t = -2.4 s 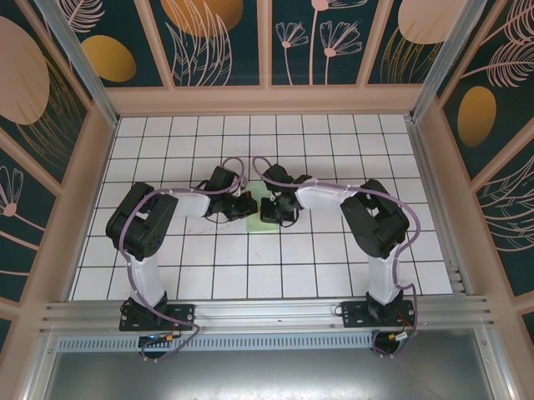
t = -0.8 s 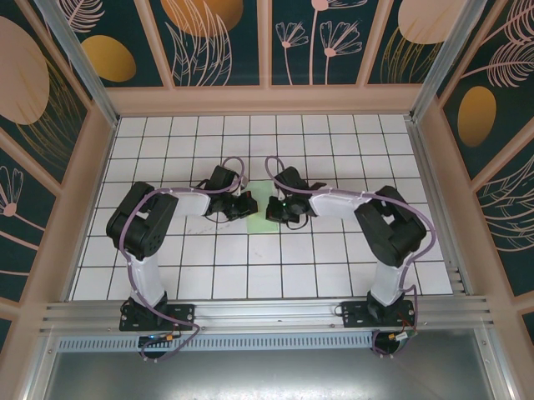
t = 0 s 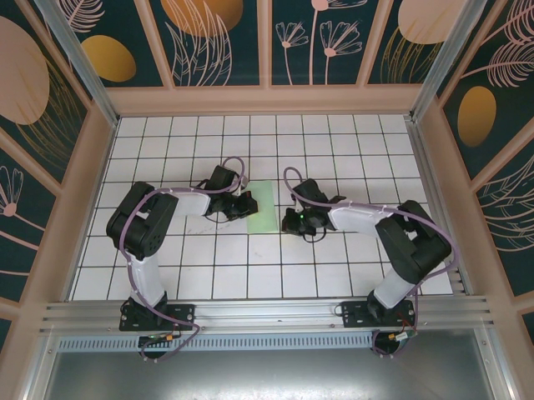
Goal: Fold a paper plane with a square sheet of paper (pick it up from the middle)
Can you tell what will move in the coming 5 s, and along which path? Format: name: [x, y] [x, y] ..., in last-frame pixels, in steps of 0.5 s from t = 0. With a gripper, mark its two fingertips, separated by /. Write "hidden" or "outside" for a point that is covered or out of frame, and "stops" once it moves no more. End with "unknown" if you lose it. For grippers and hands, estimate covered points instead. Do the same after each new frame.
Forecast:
light green paper: [262, 207] [262, 207] [262, 207] [262, 207] [262, 207] [262, 207] [262, 206] [262, 206] [263, 206] [263, 204] [251, 191]
robot's left gripper: [257, 211]/[257, 211] [258, 210]/[258, 210] [253, 208]/[254, 208] [232, 184]/[240, 181] [204, 183]/[229, 174] [216, 190]/[237, 180] [231, 202]/[248, 192] [252, 205]/[261, 199] [260, 205]/[266, 202] [263, 204]/[265, 203] [254, 187]/[255, 187]
robot's right gripper: [284, 229]/[285, 229] [273, 218]/[273, 218] [275, 220]/[275, 220] [273, 213]/[275, 213] [272, 192]/[283, 195] [269, 202]/[274, 202] [273, 204]/[273, 204] [276, 198]/[277, 198] [277, 198]/[278, 199] [284, 182]/[295, 186] [302, 172]/[322, 179]

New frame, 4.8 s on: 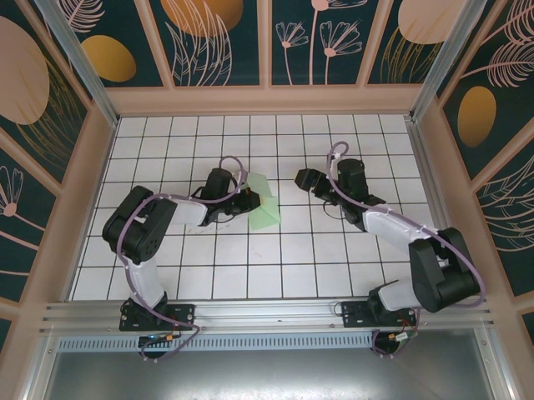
light green paper: [261, 202] [235, 175] [198, 168] hidden hidden [248, 193] [248, 194] [249, 196] [264, 203] stops
robot's left gripper: [261, 201]/[261, 201] [236, 167]/[237, 167] [212, 172]/[213, 172] [236, 192]/[237, 192] [251, 193]/[267, 197] [239, 168]/[265, 166] [186, 198]/[210, 185] [183, 197]/[206, 184] [202, 193]/[220, 183] [240, 196]/[245, 193] [250, 203]/[254, 201]
robot's right gripper: [297, 176]/[310, 182] [312, 168]/[334, 175] [318, 174]/[342, 183] [323, 175]/[347, 185] [324, 175]/[347, 186] [302, 181]/[316, 187] [236, 183]/[242, 185] [227, 194]/[233, 196] [250, 208]/[257, 207] [275, 187]/[281, 190] [271, 190]/[276, 192]

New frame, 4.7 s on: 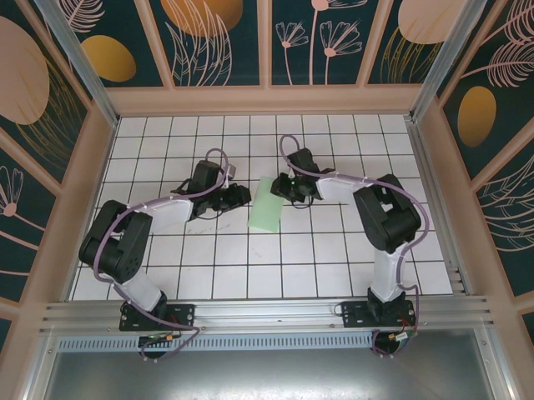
robot's right gripper: [274, 191]/[280, 193] [266, 188]/[271, 189] [263, 190]/[272, 192] [277, 204]/[288, 210] [272, 213]/[283, 219] [270, 217]/[281, 223] [269, 218]/[277, 224] [273, 222]/[277, 225] [280, 226]/[281, 226] stops

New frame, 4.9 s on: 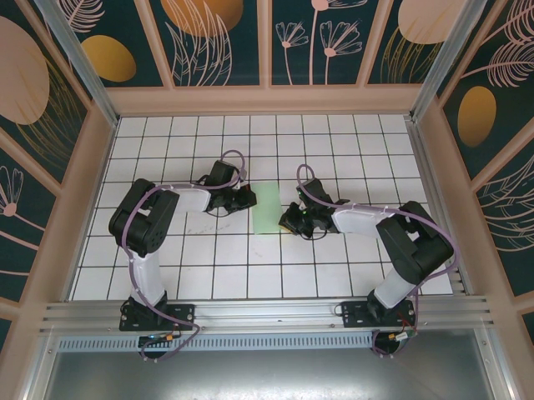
robot's right gripper: [281, 225]/[282, 226] [273, 213]/[273, 214] [269, 211]/[269, 212] [265, 211]/[265, 211] stops

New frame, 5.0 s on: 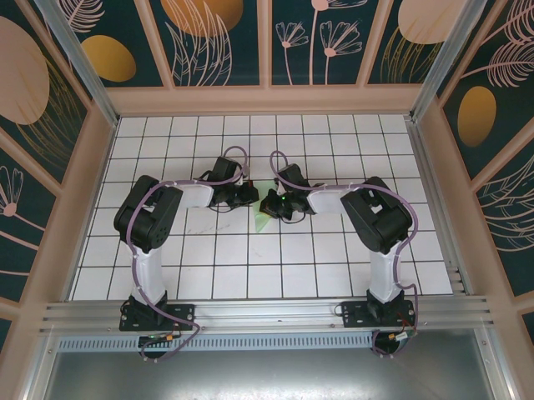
robot's left gripper: [258, 199]/[258, 198] [250, 192]/[253, 191] [240, 189]/[244, 187] [244, 198]/[246, 197] [254, 204]/[254, 203] [255, 210]/[255, 210] [253, 210]/[254, 210] [254, 210]/[254, 210] [253, 207]/[254, 207] [262, 213]/[262, 212] [266, 221]/[266, 221]

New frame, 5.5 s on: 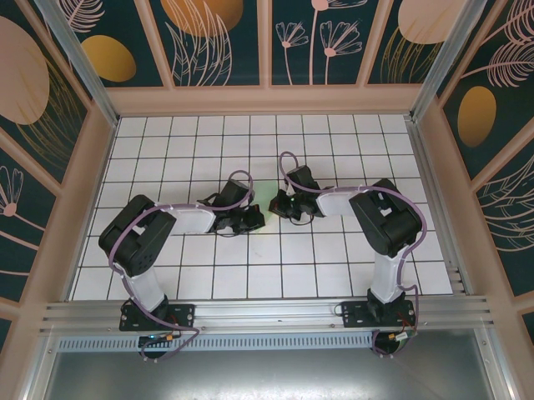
robot's left gripper: [263, 224]/[264, 224] [263, 226]/[263, 225] [256, 237]/[256, 237] [265, 223]/[265, 223] [263, 229]/[264, 229] [263, 229]/[263, 229] [263, 230]/[263, 230] [263, 225]/[263, 225] [263, 223]/[264, 223] [261, 229]/[261, 229] [259, 224]/[259, 224]
robot's right gripper: [271, 210]/[272, 210] [271, 210]/[272, 210] [272, 210]/[272, 211] [275, 212]/[276, 213] [275, 211]/[275, 211] [267, 218]/[268, 218] [282, 208]/[283, 208] [294, 198]/[294, 198] [275, 209]/[275, 209] [270, 212]/[271, 212] [276, 214]/[276, 214]

